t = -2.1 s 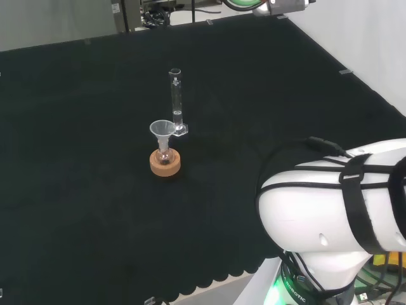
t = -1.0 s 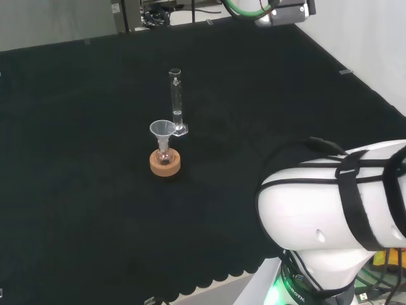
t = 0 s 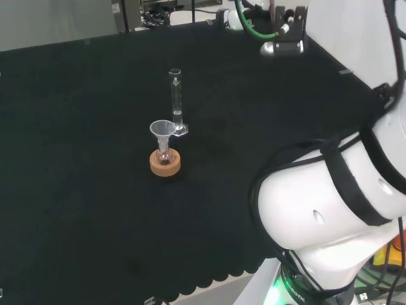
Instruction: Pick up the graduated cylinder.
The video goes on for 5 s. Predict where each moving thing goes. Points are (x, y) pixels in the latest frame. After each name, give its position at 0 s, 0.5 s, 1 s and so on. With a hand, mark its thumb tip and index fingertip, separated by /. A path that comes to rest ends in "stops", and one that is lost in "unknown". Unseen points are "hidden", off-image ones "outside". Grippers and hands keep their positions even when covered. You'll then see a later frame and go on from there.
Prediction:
white and black robot hand: (217, 18)/(227, 1) (211, 50)/(219, 28) (209, 53)/(214, 27) (208, 61)/(210, 35) (205, 91)/(206, 65) (195, 101)/(194, 76) (188, 101)/(187, 75) (189, 99)/(188, 72) (184, 100)/(181, 73) (182, 100)/(178, 72) (178, 103)/(173, 74)

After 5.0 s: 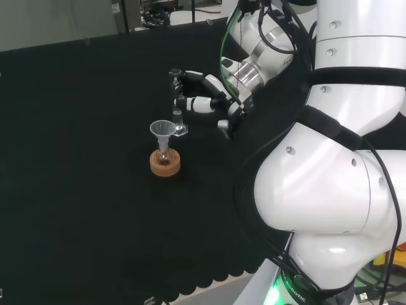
clear glass graduated cylinder: (178, 103) (178, 103) (178, 103) (178, 103) (178, 103) (178, 103) (178, 103) (178, 103) (178, 103) (181, 99) (184, 94)
white and black robot hand: (178, 103)/(173, 74) (176, 106)/(171, 78) (175, 107)/(170, 80) (175, 107)/(169, 82) (174, 108)/(168, 83) (171, 108)/(167, 85) (172, 106)/(168, 84) (173, 105)/(169, 85) (174, 104)/(170, 87) (176, 100)/(172, 84) (178, 95)/(174, 80)

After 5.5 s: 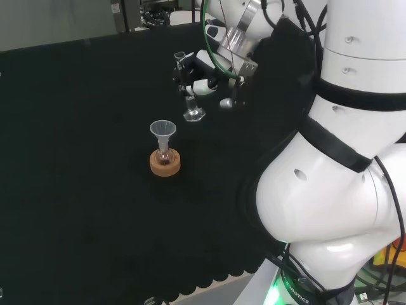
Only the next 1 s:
clear glass graduated cylinder: (188, 88) (202, 84) (210, 81)
white and black robot hand: (181, 90)/(177, 76) (194, 86)/(189, 73) (202, 84)/(196, 71)

